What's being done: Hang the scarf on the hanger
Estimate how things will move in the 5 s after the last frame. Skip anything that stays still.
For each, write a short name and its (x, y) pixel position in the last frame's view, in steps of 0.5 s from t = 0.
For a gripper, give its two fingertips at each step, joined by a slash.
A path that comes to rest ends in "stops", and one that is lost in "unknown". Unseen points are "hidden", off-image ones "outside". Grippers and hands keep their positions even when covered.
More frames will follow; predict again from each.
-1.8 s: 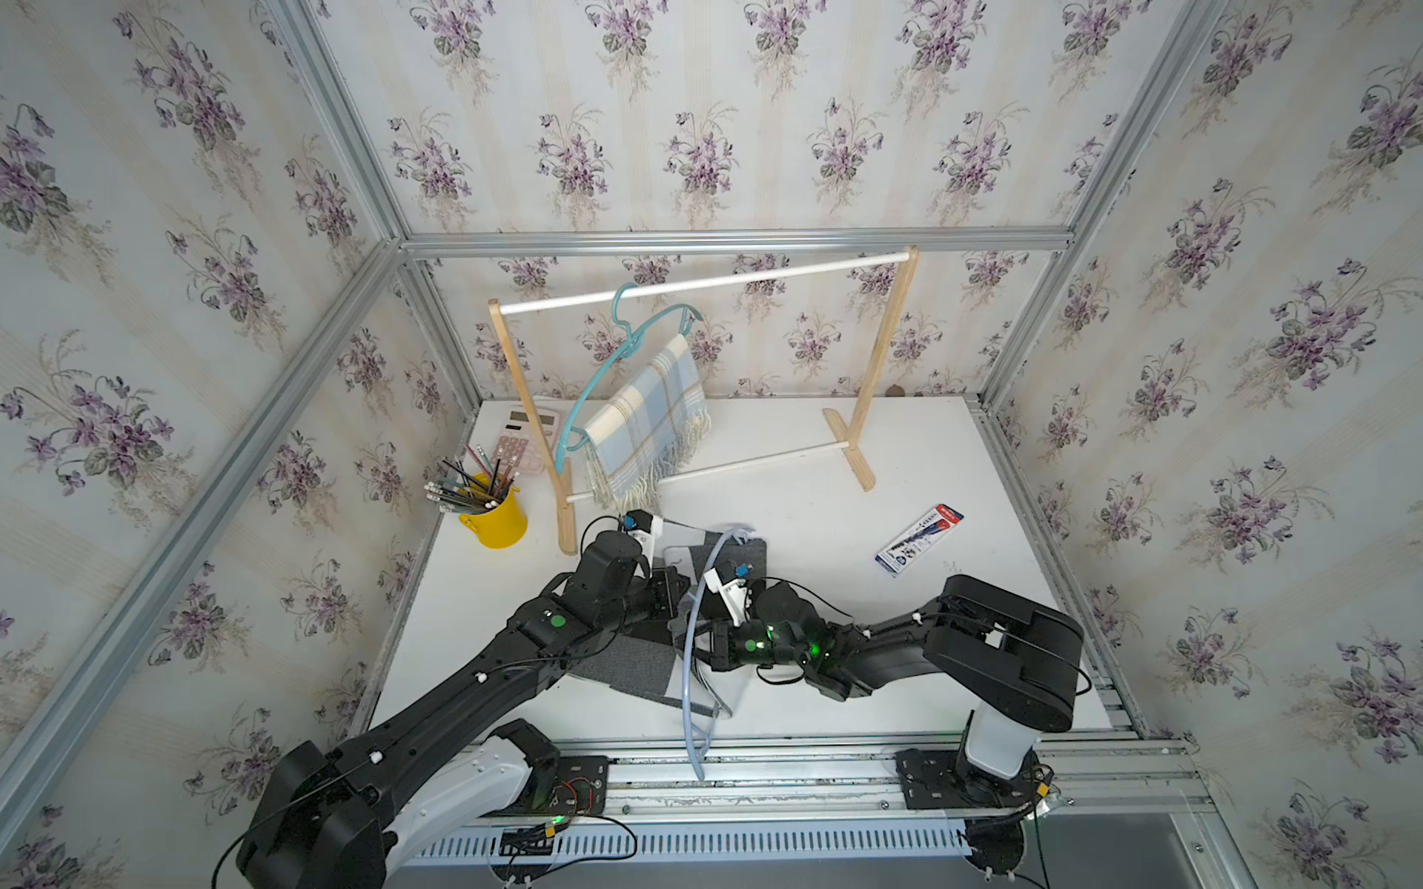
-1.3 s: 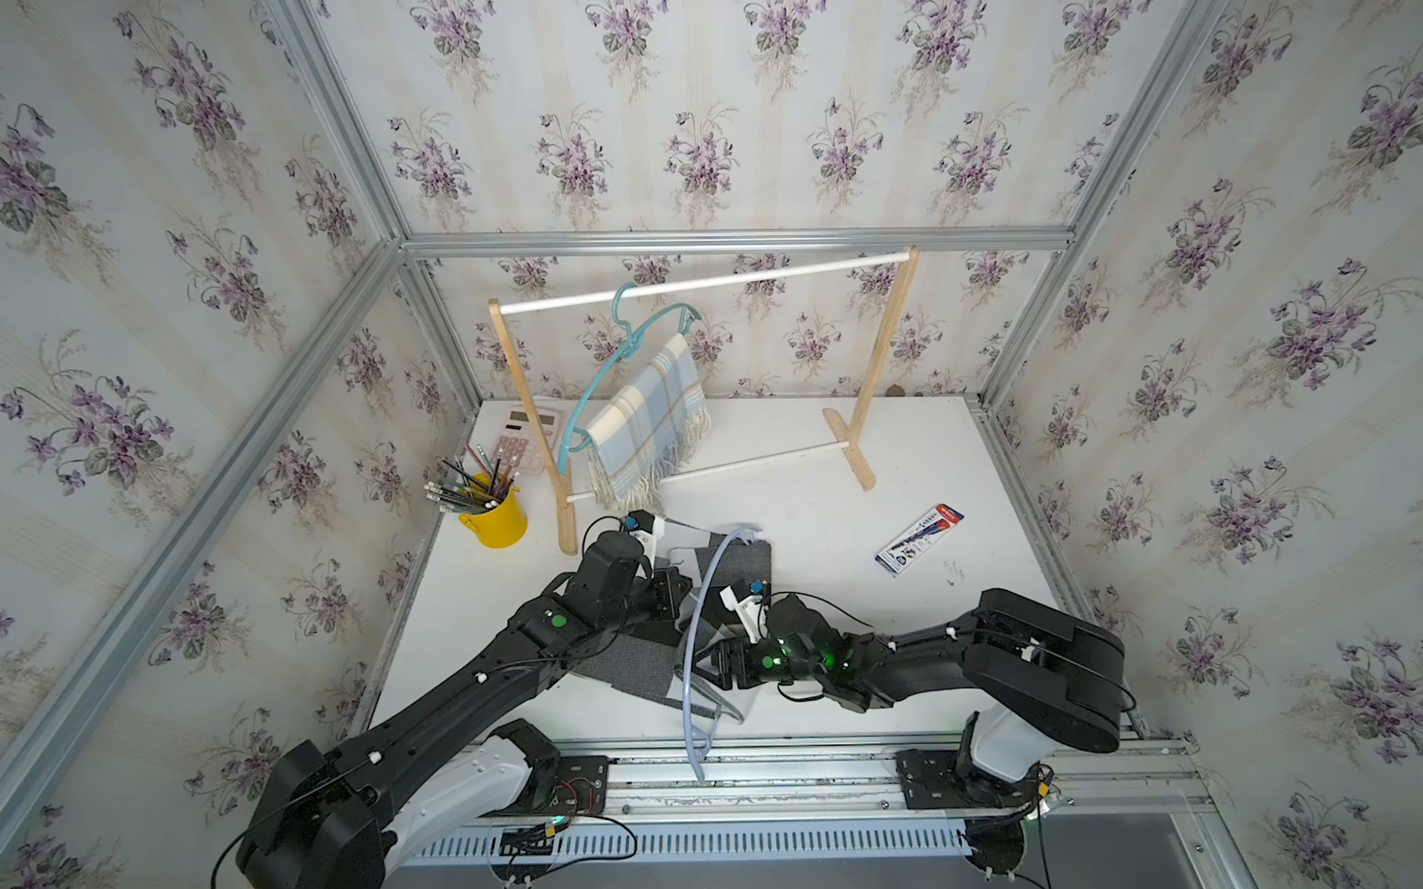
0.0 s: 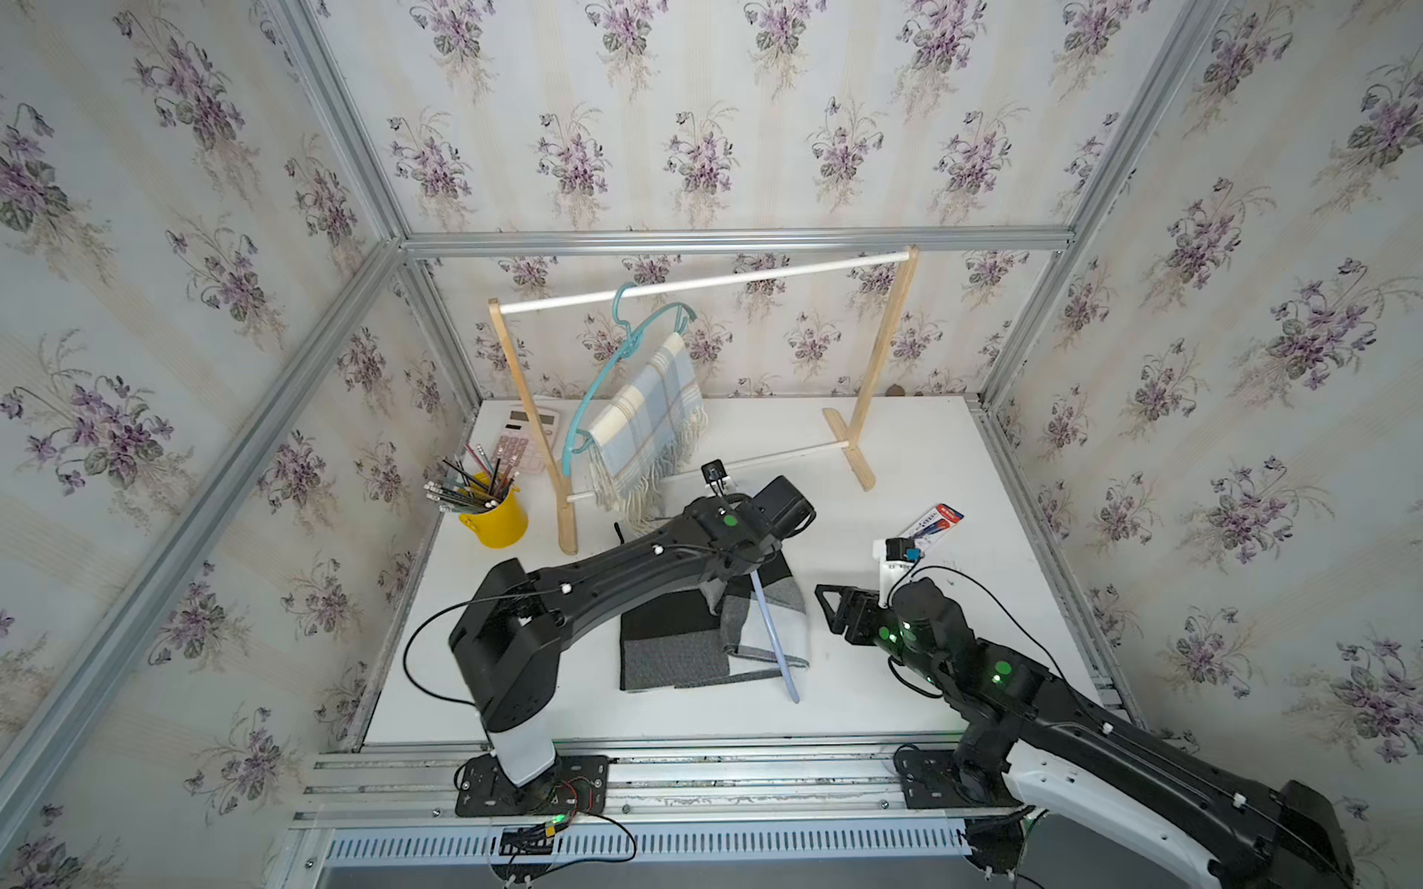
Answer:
black, grey and white checked scarf: (705, 613) (704, 611) (703, 609) (703, 607) (703, 606) (703, 605) (703, 605) (706, 603) (714, 600) (734, 551) (754, 502)
light blue plastic hanger: (767, 605) (768, 591) (769, 578) (770, 574) (771, 569) (772, 567) (772, 567) (779, 567) (794, 567) (808, 510) (823, 453)
robot's left gripper: (739, 533)/(741, 532) (752, 518)/(755, 517) (750, 517)/(752, 516) (750, 517)/(752, 516) (704, 517)/(762, 503) (656, 603)/(700, 585) (681, 595)/(720, 574) (701, 581)/(704, 579) (704, 538)/(706, 537) (676, 529)/(678, 528) (673, 512)/(675, 511)
robot's right gripper: (817, 591)/(849, 594) (778, 624)/(816, 607) (756, 593)/(787, 579) (770, 587)/(776, 584) (775, 582)/(782, 580) (784, 584)/(791, 583) (781, 583)/(787, 582) (787, 585)/(793, 584) (804, 578)/(812, 577) (829, 539)/(836, 538) (861, 463)/(870, 461)

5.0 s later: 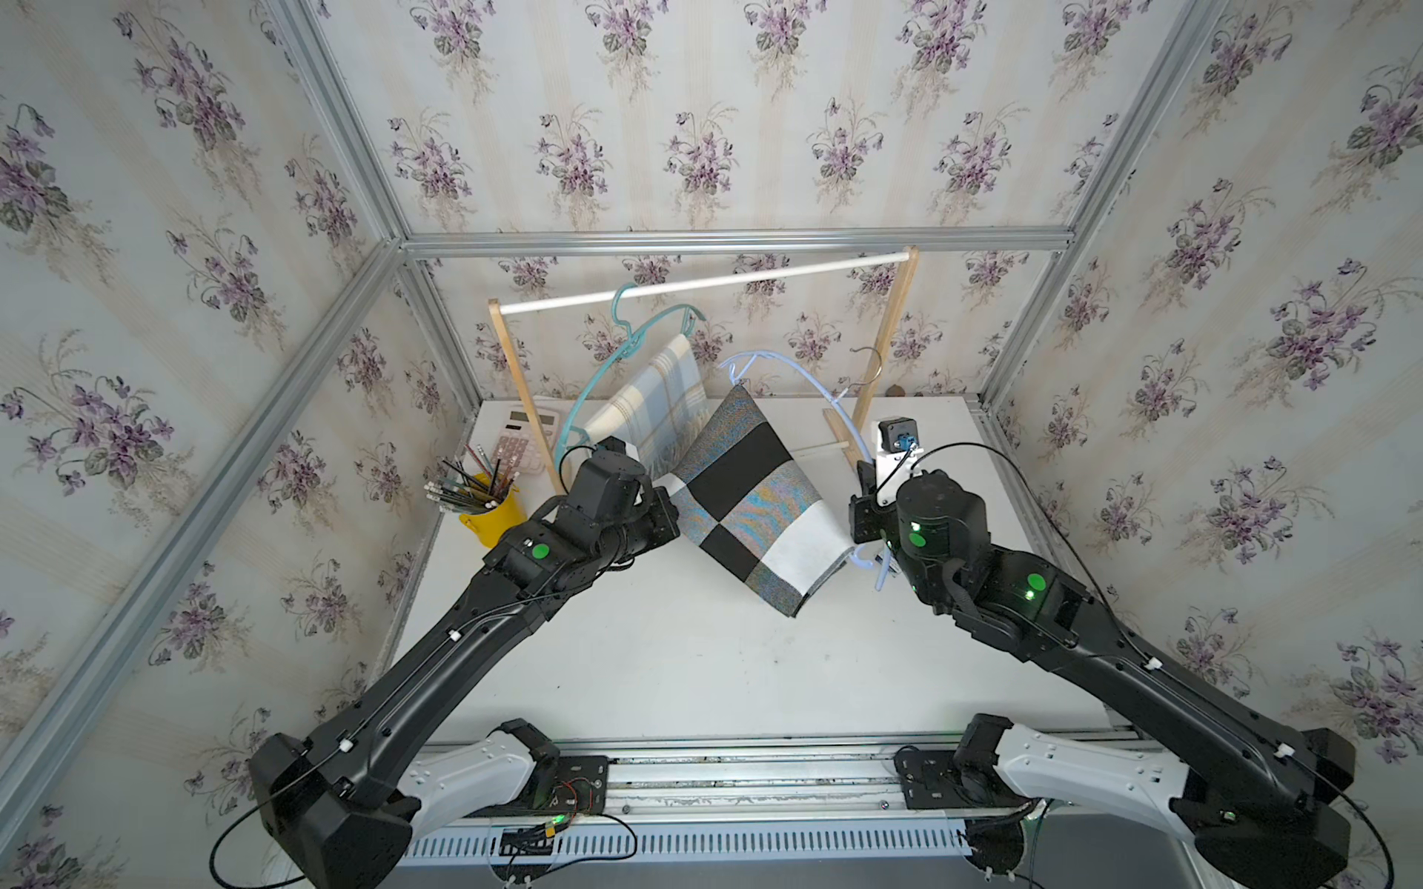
black, grey and white checked scarf: (754, 502) (776, 496) (798, 490) (827, 481) (843, 476) (832, 481) (827, 477) (822, 477) (816, 479) (798, 450) (787, 411)
light blue plastic hanger: (823, 453) (847, 446) (872, 438) (890, 431) (891, 429) (883, 432) (872, 428) (861, 427) (849, 427) (825, 394) (804, 356)
robot's left gripper: (673, 512)/(675, 511) (684, 513)/(686, 512) (713, 503)/(715, 502) (725, 492)/(732, 490) (712, 517)/(749, 506) (755, 531)/(791, 524) (836, 534)/(854, 533) (837, 540)/(852, 538) (728, 515)/(756, 514) (635, 537)/(664, 535) (619, 544)/(650, 542)
robot's right gripper: (861, 463)/(870, 461) (892, 449)/(901, 447) (920, 439)/(929, 437) (928, 438)/(938, 435) (931, 434)/(940, 432) (909, 440)/(918, 436) (898, 437)/(907, 434) (903, 426)/(912, 423) (901, 428)/(910, 425) (857, 383)/(865, 380) (832, 351)/(840, 348)

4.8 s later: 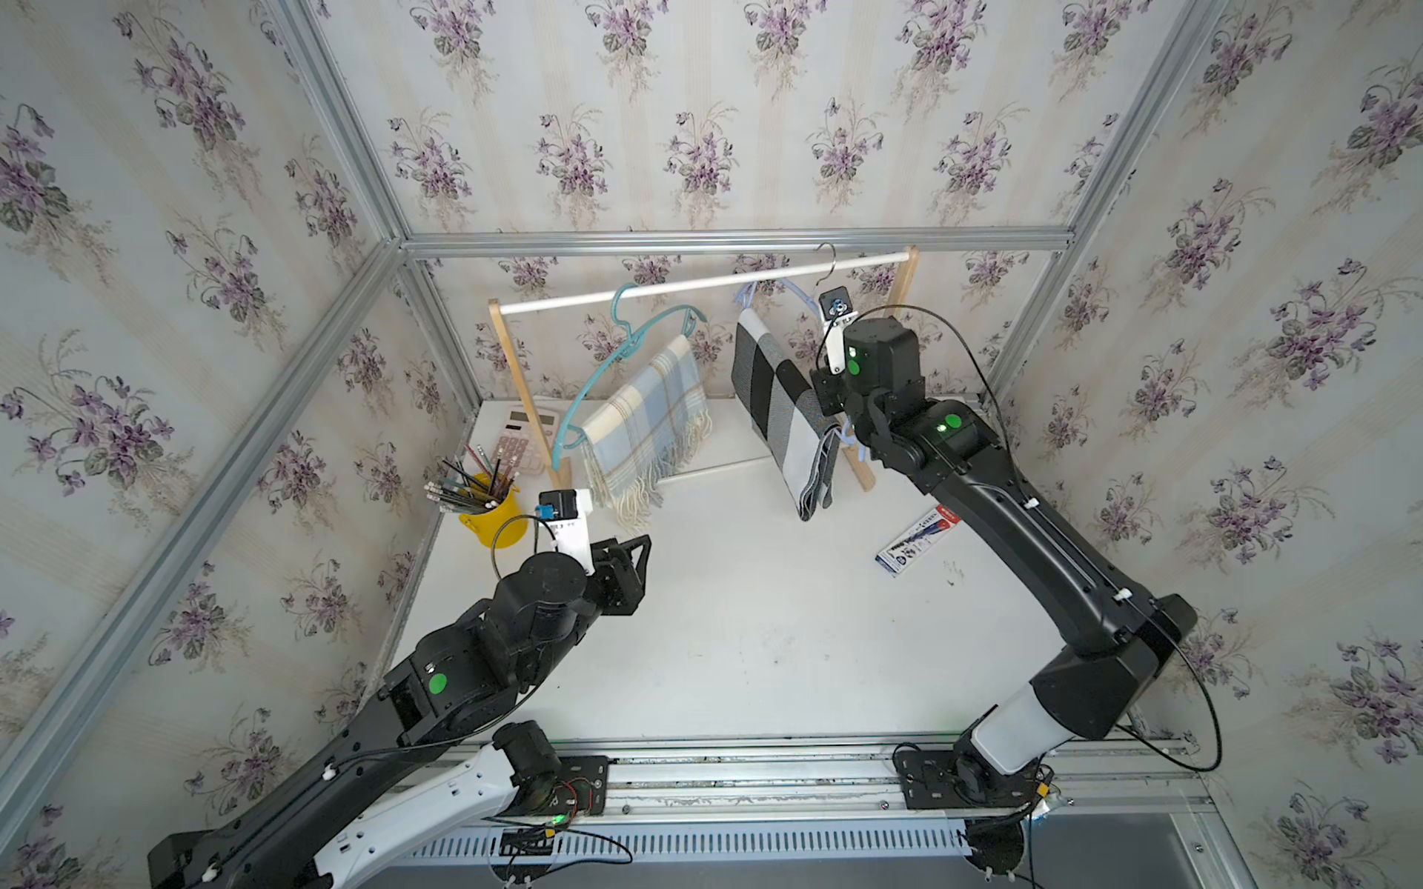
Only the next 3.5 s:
robot's left gripper: (621, 542)/(651, 540) (620, 548)/(651, 547) (617, 551)/(652, 550) (539, 557)/(607, 554) (501, 546)/(563, 539) (524, 541)/(580, 537) (538, 529)/(592, 528) (527, 517)/(581, 511)
robot's right gripper: (837, 351)/(844, 348) (827, 355)/(834, 352) (810, 361)/(876, 345) (887, 477)/(947, 486) (897, 489)/(957, 500) (920, 524)/(981, 532) (919, 507)/(978, 518) (917, 503)/(974, 514)

